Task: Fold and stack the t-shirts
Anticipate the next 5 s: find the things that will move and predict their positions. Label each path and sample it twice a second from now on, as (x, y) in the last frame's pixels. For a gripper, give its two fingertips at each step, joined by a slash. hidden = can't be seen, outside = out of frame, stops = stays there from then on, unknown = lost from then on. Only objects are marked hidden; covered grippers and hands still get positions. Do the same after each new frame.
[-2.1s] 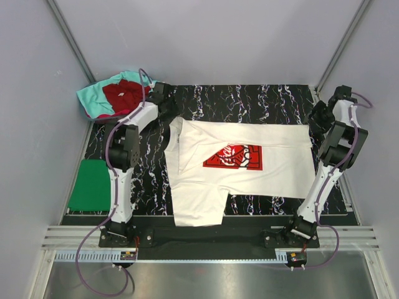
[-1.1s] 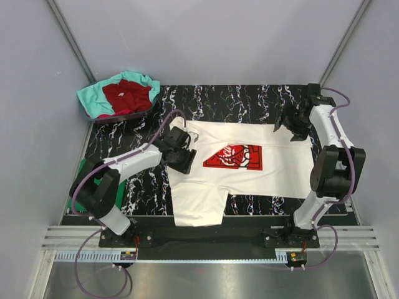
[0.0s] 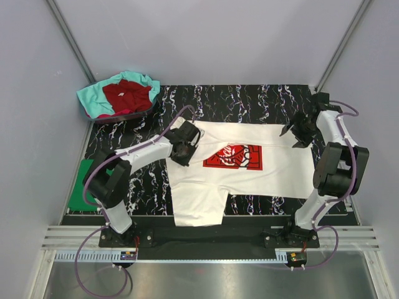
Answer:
robot's left gripper: (184, 164)/(184, 164) (195, 139)/(195, 139) (198, 143)/(198, 143) (197, 141)/(197, 141) (196, 146)/(196, 146) (189, 160)/(189, 160) (178, 145)/(190, 148) (175, 119)/(183, 118) (175, 120)/(181, 118) (173, 122)/(179, 121) (177, 122)/(177, 122)
robot's right gripper: (281, 136)/(293, 146) (297, 141)/(304, 152) (307, 143)/(313, 151) (310, 144)/(314, 149) (311, 145)/(313, 147) stops

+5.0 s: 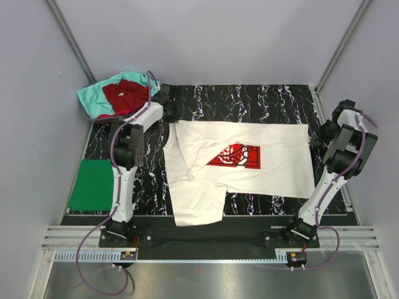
white t-shirt with red Coca-Cola print: (233, 164) (232, 164) (232, 164) (232, 164) (232, 164) (232, 164) (232, 161) (233, 153) (236, 146) stops
robot's left gripper: (176, 121)/(176, 121) (170, 122)/(178, 119) (179, 145)/(191, 144) (188, 165)/(198, 165) (186, 172)/(195, 173) (189, 167)/(189, 167) (183, 103)/(183, 103) (187, 67)/(187, 67) (193, 63)/(193, 63) (203, 66)/(203, 66) (205, 61)/(205, 61)
robot's right gripper: (311, 145)/(311, 145) (312, 146)/(312, 146) (312, 145)/(312, 145) (312, 145)/(312, 145) (311, 145)/(311, 145) (311, 145)/(311, 145) (313, 140)/(313, 140) (317, 112)/(317, 112) (319, 95)/(319, 95) (318, 100)/(318, 100) (318, 105)/(318, 105)

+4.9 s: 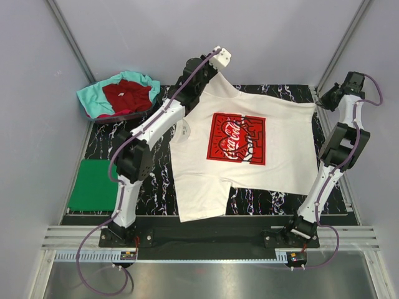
white t-shirt with red Coca-Cola print: (237, 147) (237, 151) (237, 153) (237, 158) stops
robot's left gripper: (207, 60)/(207, 60) (201, 75)/(201, 75) (196, 81)/(196, 81) (190, 97)/(190, 97) (184, 116)/(184, 116) (189, 126)/(189, 126) (186, 133)/(186, 133) (186, 135)/(187, 136) (176, 113)/(189, 119) (177, 103)/(184, 105) (181, 104)/(188, 105)
robot's right gripper: (318, 104)/(318, 104) (317, 110)/(317, 110) (319, 112)/(319, 112) (318, 119)/(318, 119) (317, 122)/(317, 122) (317, 122)/(317, 122) (315, 131)/(315, 131) (316, 138)/(316, 138) (304, 125)/(315, 135) (289, 117)/(299, 126) (289, 120)/(299, 128)

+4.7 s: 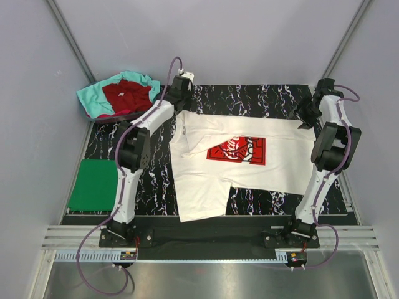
robot's left gripper: (180, 103)/(187, 105) (180, 104)/(187, 104) (182, 109)/(186, 108) (179, 109)/(179, 109) (173, 109)/(181, 107) (173, 111)/(182, 110) (162, 146)/(172, 145) (161, 151)/(171, 150) (168, 157)/(177, 156) (175, 157)/(183, 157) (180, 153)/(187, 153)
robot's right gripper: (289, 119)/(298, 127) (289, 120)/(299, 128) (288, 123)/(297, 131) (291, 128)/(297, 133) (294, 126)/(301, 132) (266, 113)/(278, 121) (213, 124)/(219, 126) (203, 135)/(213, 136) (205, 135)/(213, 134) (206, 135)/(212, 134) (208, 135)/(209, 135)

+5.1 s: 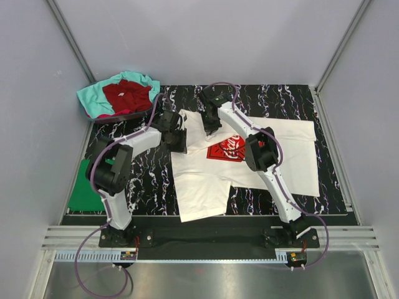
white t-shirt with red Coca-Cola print: (236, 159) (236, 159) (236, 159) (237, 160) (237, 160) (237, 160) (235, 151) (234, 144) stops
robot's left gripper: (183, 152)/(186, 152) (191, 152)/(191, 152) (195, 156)/(195, 156) (196, 159)/(197, 160) (188, 152)/(196, 154) (189, 137)/(197, 138) (184, 129)/(193, 129) (182, 112)/(194, 111) (177, 122)/(185, 123) (166, 195)/(174, 193) (178, 197)/(186, 195)
robot's right gripper: (209, 135)/(209, 135) (212, 134)/(212, 134) (220, 142)/(220, 142) (223, 152)/(223, 152) (230, 147)/(242, 149) (241, 130)/(258, 134) (245, 126)/(261, 129) (245, 112)/(262, 114) (262, 117)/(281, 125) (260, 154)/(279, 163) (260, 160)/(279, 170)

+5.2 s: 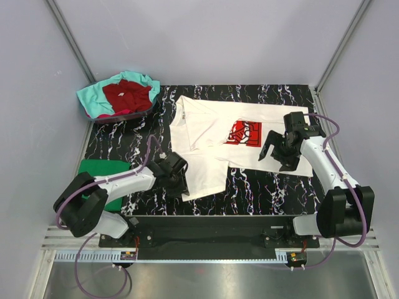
white t-shirt with red Coca-Cola print: (234, 142) (234, 142) (234, 142) (235, 141) (236, 141) (236, 140) (239, 138) (241, 136) (242, 133) stops
robot's left gripper: (181, 196)/(188, 194) (183, 198)/(186, 197) (182, 193)/(182, 193) (191, 179)/(191, 179) (193, 179)/(193, 179) (191, 176)/(191, 176) (190, 162)/(190, 162) (194, 146)/(194, 146) (191, 131)/(191, 131) (191, 124)/(191, 124) (187, 121)/(187, 121)
robot's right gripper: (260, 160)/(279, 169) (260, 159)/(279, 168) (264, 159)/(282, 169) (304, 171)/(311, 182) (309, 174)/(312, 180) (310, 176)/(310, 176) (312, 176)/(312, 176) (314, 170)/(314, 170) (315, 166)/(315, 166) (317, 159)/(317, 159) (317, 153)/(317, 153)

